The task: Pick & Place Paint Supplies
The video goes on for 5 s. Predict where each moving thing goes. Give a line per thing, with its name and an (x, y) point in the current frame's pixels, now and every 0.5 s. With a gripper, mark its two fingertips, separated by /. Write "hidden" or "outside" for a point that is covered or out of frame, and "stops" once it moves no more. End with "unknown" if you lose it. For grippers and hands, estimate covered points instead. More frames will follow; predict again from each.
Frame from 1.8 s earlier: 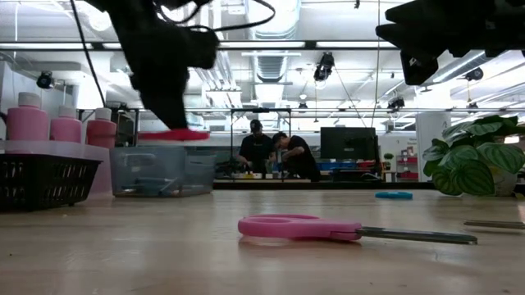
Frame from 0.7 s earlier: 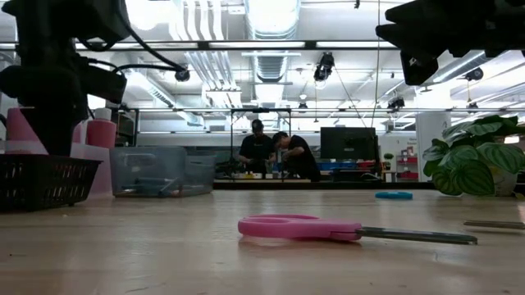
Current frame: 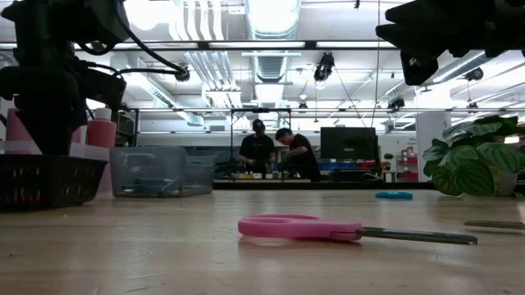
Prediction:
pink scissors: (345, 229) (345, 229) (345, 229) (345, 229) (345, 229) (345, 229) (345, 229) (345, 229) (345, 229) (317, 226) (316, 225)
robot's left gripper: (62, 172)/(61, 172) (64, 170)/(61, 169) (114, 127)/(113, 122) (174, 127)/(173, 121) (238, 161)/(239, 159) (262, 173)/(265, 169) (264, 200)/(269, 196) (268, 200)/(273, 199) (260, 217)/(265, 219) (259, 219)/(260, 220) (260, 220)/(260, 220)

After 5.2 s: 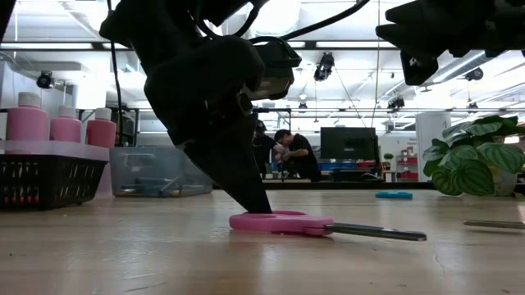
pink scissors: (317, 225) (289, 225) (224, 164) (159, 103) (87, 111) (24, 126) (10, 150) (7, 160) (15, 193) stops
robot's left gripper: (260, 220)/(260, 220) (242, 209)/(242, 209) (208, 143)/(208, 143) (135, 97)/(135, 97) (61, 77)/(61, 77) outside outside outside outside (21, 104)/(24, 96) (143, 34)/(138, 18)

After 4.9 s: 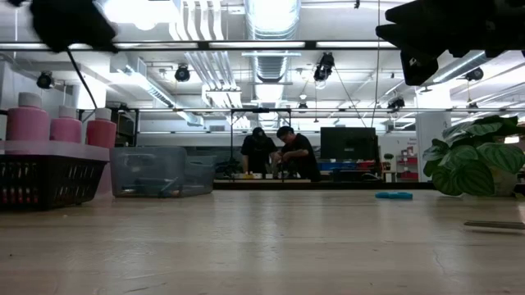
robot's left gripper: (115, 53)/(111, 38) outside outside outside outside outside outside outside outside outside outside
robot's right gripper: (384, 20)/(376, 33) (384, 21)/(376, 33) (384, 20)/(376, 33) (384, 20)/(376, 33) (385, 13)/(377, 28) (387, 34)/(381, 51) (424, 112)/(421, 117) (432, 155)/(422, 153) (412, 177)/(404, 175) (416, 198)/(407, 196) (414, 199)/(409, 198)

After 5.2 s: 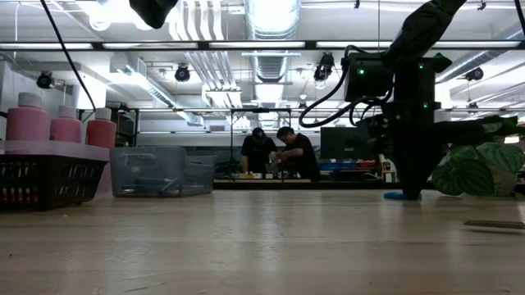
blue scissors: (402, 196) (388, 188) (344, 154) (299, 119) (238, 103) (180, 131) (174, 177) (182, 204) (185, 211) stops
robot's right gripper: (411, 199)/(410, 199) (398, 192)/(397, 192) (355, 152)/(355, 152) (319, 91)/(318, 90) (249, 107)/(248, 106) (188, 147)/(187, 146) (189, 180)/(188, 179) (194, 220)/(193, 218) (191, 221)/(184, 208) (192, 203)/(185, 188) (240, 129)/(236, 124)

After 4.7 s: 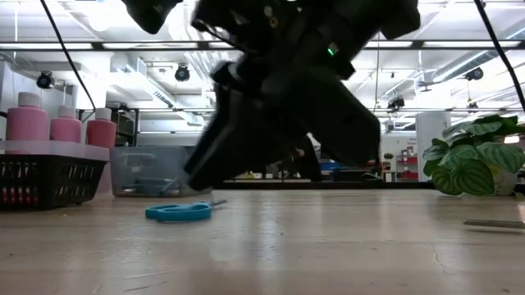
robot's left gripper: outside (180, 3)/outside (177, 11)/outside (174, 17)/outside (172, 20)/(154, 1) (168, 26)/(151, 8) (167, 31)/(158, 7) (173, 66)/(173, 45) (200, 99)/(209, 82) (188, 181)/(199, 173) (182, 222)/(192, 221)
robot's right gripper: (202, 180)/(197, 168) (265, 81)/(262, 84) (354, 42)/(346, 50) (385, 27)/(375, 38) (385, 31)/(376, 42) stops

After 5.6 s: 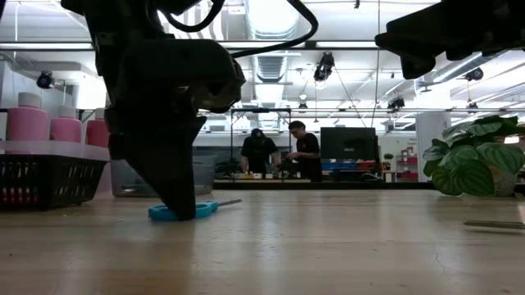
blue scissors: (191, 210) (186, 201) (146, 152) (70, 109) (25, 140) (8, 170) (10, 190) stops
robot's left gripper: (186, 222)/(187, 222) (191, 208)/(191, 208) (137, 152)/(138, 152) (32, 86)/(31, 86) outside outside outside (0, 112)/outside (144, 18)/(141, 9) outside outside

